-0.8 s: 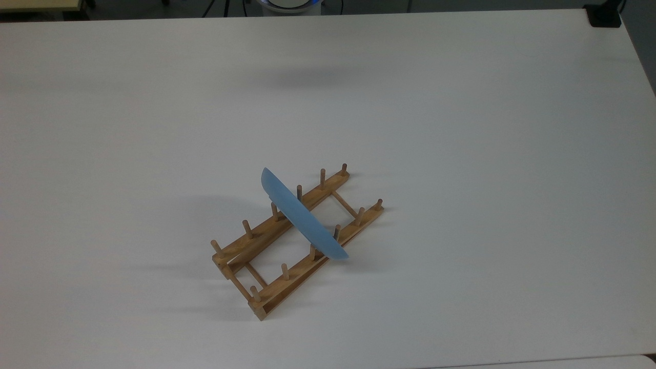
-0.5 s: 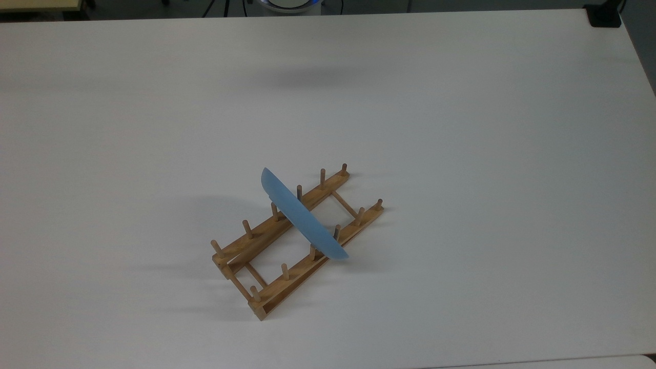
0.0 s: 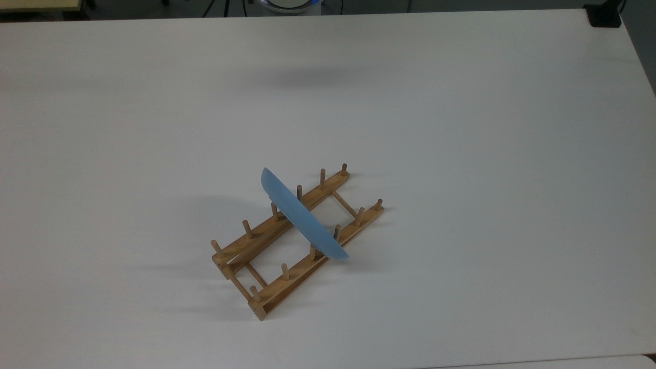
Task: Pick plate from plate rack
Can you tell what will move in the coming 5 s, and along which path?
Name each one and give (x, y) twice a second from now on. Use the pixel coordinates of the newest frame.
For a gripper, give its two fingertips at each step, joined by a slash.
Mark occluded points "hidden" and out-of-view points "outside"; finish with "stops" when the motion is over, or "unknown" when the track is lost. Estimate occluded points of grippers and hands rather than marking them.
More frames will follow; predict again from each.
blue plate: (303, 215) (303, 215) (303, 215) (303, 215) (303, 215) (303, 215) (303, 215) (303, 215) (303, 215) (299, 212) (291, 198)
gripper: outside (192, 3)/(251, 0) (218, 21)/(275, 14) (242, 41)/(298, 32) (242, 79)/(296, 73) (245, 150)/(284, 148) (265, 166)/(284, 165) (269, 178)/(287, 177) (270, 180)/(282, 179) (266, 180)/(269, 179) (250, 168)/(253, 168)

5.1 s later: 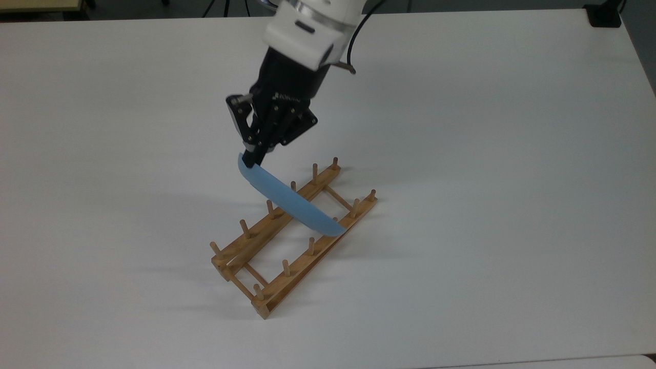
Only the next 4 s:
blue plate: (290, 196) (279, 173) (288, 135) (287, 64) (293, 84) (294, 91) stops
gripper: (248, 164)/(251, 165) (218, 146)/(222, 147) (225, 120)/(229, 119) (238, 77)/(241, 76) (256, 106)/(257, 105) (258, 118)/(265, 112) (237, 108)/(266, 90) (211, 51)/(266, 43) unknown

